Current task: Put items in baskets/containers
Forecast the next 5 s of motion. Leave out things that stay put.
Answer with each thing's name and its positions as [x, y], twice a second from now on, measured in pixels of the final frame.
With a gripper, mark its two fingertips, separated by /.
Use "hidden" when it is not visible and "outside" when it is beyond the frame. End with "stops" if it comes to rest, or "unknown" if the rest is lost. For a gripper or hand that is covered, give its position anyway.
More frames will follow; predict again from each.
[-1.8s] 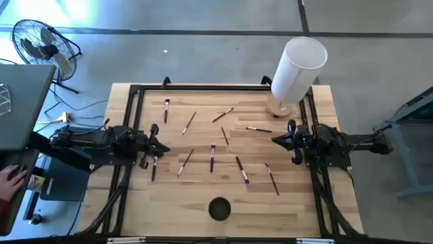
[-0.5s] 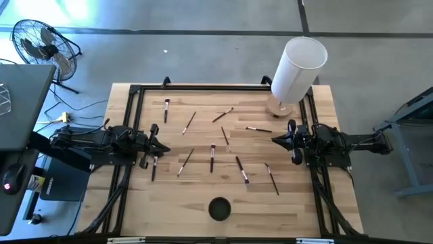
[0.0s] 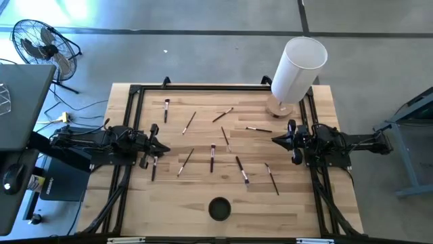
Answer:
short flat makeup brush: [166, 111] [166, 111] [166, 111] [166, 111] [166, 111] hidden [166, 111] [166, 111] [166, 111] [173, 123] [181, 138]
robot's left gripper: [170, 151]/[170, 151] [170, 151]/[170, 151] [170, 151]/[170, 151] [186, 137]/[186, 137] [190, 141]/[190, 141] [176, 123]/[178, 124] [166, 106]/[174, 107] [165, 100]/[172, 101] [165, 102]/[170, 103] [171, 106]/[172, 106] [185, 105]/[185, 105]

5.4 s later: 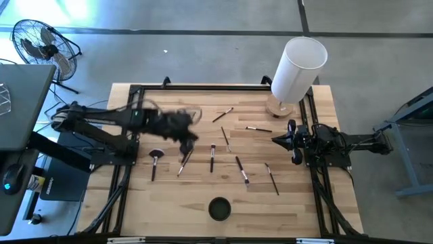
short flat makeup brush: [187, 150] [205, 177] [223, 204] [223, 207] stops
robot's left gripper: [198, 139]/[198, 139] [221, 183]/[221, 183] [230, 203]/[230, 203] [226, 207]/[225, 209] [224, 201]/[221, 208] [212, 167]/[212, 174] [203, 165]/[203, 166] [192, 165]/[192, 165] [172, 146]/[172, 146] [166, 146]/[166, 146] [166, 149]/[166, 149]
robot's right gripper: [272, 140]/[272, 140] [272, 140]/[272, 140] [272, 140]/[272, 140] [272, 140]/[272, 140] [272, 140]/[272, 140] [272, 140]/[272, 140] [272, 140]/[272, 140] [273, 136]/[273, 136] [248, 128]/[248, 128] [243, 131]/[243, 131] [247, 131]/[248, 127]

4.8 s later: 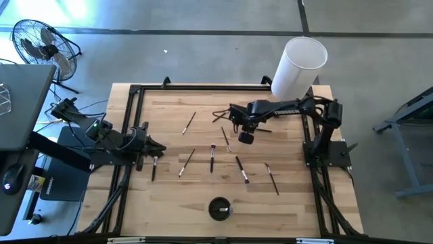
small thin makeup brush: [258, 129] [258, 129] [258, 130] [258, 131] [254, 139] [242, 165] [227, 190] [220, 202] [218, 205] stops
robot's left gripper: [166, 149]/[166, 149] [166, 149]/[166, 149] [164, 148]/[164, 148] [163, 149]/[163, 149] [167, 147]/[167, 147] [180, 163]/[180, 163] [186, 171]/[186, 171] [186, 171]/[186, 171] [187, 166]/[187, 167] [186, 157]/[188, 163] [153, 149]/[160, 151]
robot's right gripper: [247, 128]/[248, 126] [249, 129]/[249, 125] [248, 130]/[248, 127] [247, 131]/[247, 129] [244, 135]/[244, 135] [240, 158]/[240, 158] [226, 187]/[226, 187] [216, 204]/[216, 201] [220, 203]/[219, 197] [257, 174]/[260, 170] [258, 170]/[261, 166]

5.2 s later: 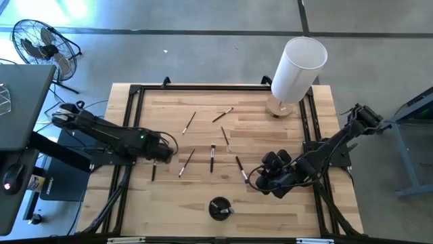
fan makeup brush: [155, 164] [155, 163] [156, 159] [185, 164] [207, 184] [218, 200] [224, 206] [227, 209] stops
robot's left gripper: [152, 153]/[159, 155] [154, 155]/[161, 155] [160, 151]/[162, 151] [196, 154]/[196, 154] [212, 183]/[212, 183] [221, 209]/[221, 209] [223, 211]/[222, 215] [222, 204]/[221, 211] [206, 175]/[207, 181] [185, 170]/[186, 173] [175, 164]/[175, 165]
robot's right gripper: [258, 170]/[261, 166] [257, 170]/[260, 167] [256, 172]/[259, 168] [257, 178]/[259, 174] [257, 178]/[260, 174] [257, 179]/[260, 175] [256, 180]/[259, 176] [256, 181]/[259, 177] [256, 180]/[259, 176] [254, 178]/[257, 174] [238, 160]/[238, 160]

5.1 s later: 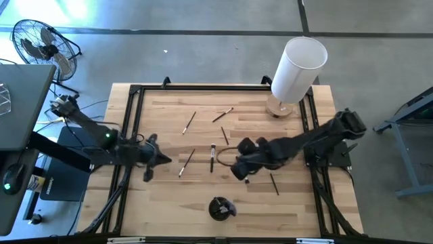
long thin makeup brush: [272, 179] [269, 181] [266, 182] [258, 184] [233, 185] [220, 195] [217, 201] stops
robot's left gripper: [172, 161]/[172, 161] [163, 153]/[163, 153] [162, 154]/[162, 154] [161, 158]/[161, 158] [161, 158]/[161, 158] [161, 158]/[161, 158] [161, 158]/[161, 158] [165, 148]/[164, 150] [177, 140]/[180, 146] [202, 144]/[208, 146] [207, 140]/[214, 142]
robot's right gripper: [242, 157]/[242, 157] [264, 164]/[266, 162] [267, 167]/[269, 166] [255, 168]/[255, 168] [229, 171]/[230, 171] [216, 193]/[216, 193] [215, 198]/[216, 196] [219, 200]/[220, 196] [265, 172]/[265, 172] [278, 172]/[278, 172] [282, 168]/[282, 168]

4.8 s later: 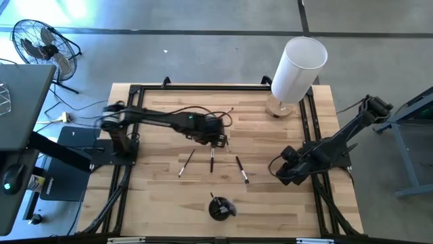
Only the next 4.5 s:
thick makeup brush with silver ferrule: [212, 158] [212, 158] [211, 158] [207, 163] [214, 176] [221, 189] [226, 201] [225, 204] stops
robot's left gripper: [209, 141]/[216, 142] [209, 144]/[216, 146] [211, 147]/[213, 148] [216, 149]/[217, 149] [226, 161]/[226, 161] [228, 188]/[228, 188] [233, 200]/[233, 200] [228, 199]/[228, 199] [230, 203]/[232, 210] [221, 183]/[224, 191]
robot's right gripper: [282, 169]/[282, 168] [282, 168]/[282, 168] [281, 167]/[281, 167] [280, 166]/[280, 166] [280, 167]/[280, 166] [280, 169]/[280, 169] [277, 172]/[278, 172] [276, 177]/[276, 177] [275, 175]/[275, 175] [270, 167]/[270, 167]

